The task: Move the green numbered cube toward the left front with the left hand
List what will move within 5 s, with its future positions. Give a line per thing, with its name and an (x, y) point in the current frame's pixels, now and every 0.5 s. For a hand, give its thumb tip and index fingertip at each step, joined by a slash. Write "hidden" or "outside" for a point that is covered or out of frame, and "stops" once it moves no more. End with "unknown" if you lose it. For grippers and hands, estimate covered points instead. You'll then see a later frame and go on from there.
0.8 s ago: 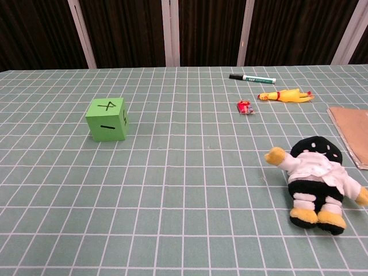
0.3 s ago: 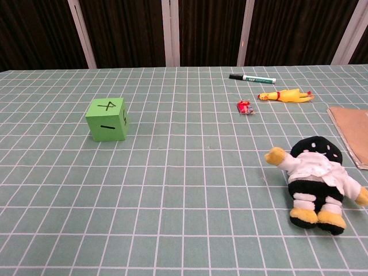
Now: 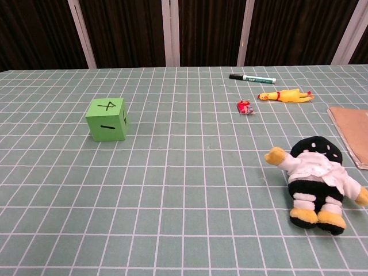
green numbered cube: (108, 120) (108, 120) (108, 120) (108, 120) (108, 120) (108, 120) (108, 120) (108, 120) (99, 121) (84, 123) (69, 125)
left robot hand: outside outside (52, 65)/(78, 58) (79, 76)/(101, 72) (102, 92)/(120, 90) (110, 103)/(125, 101) (114, 103)/(129, 103) (115, 105)/(128, 104) (101, 104)/(114, 104) (81, 105)/(94, 104) (54, 104)/(69, 103)

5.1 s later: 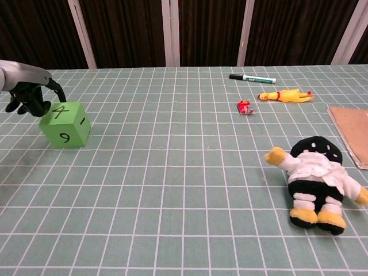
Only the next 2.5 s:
green numbered cube: (66, 125) (62, 130) (59, 136) (59, 139) (67, 142) (71, 144)
left robot hand: (48, 104)/(64, 102) (33, 112)/(51, 109) (19, 124)/(41, 119) (7, 138)/(31, 129) (16, 148)/(40, 134) (22, 152)/(45, 138)

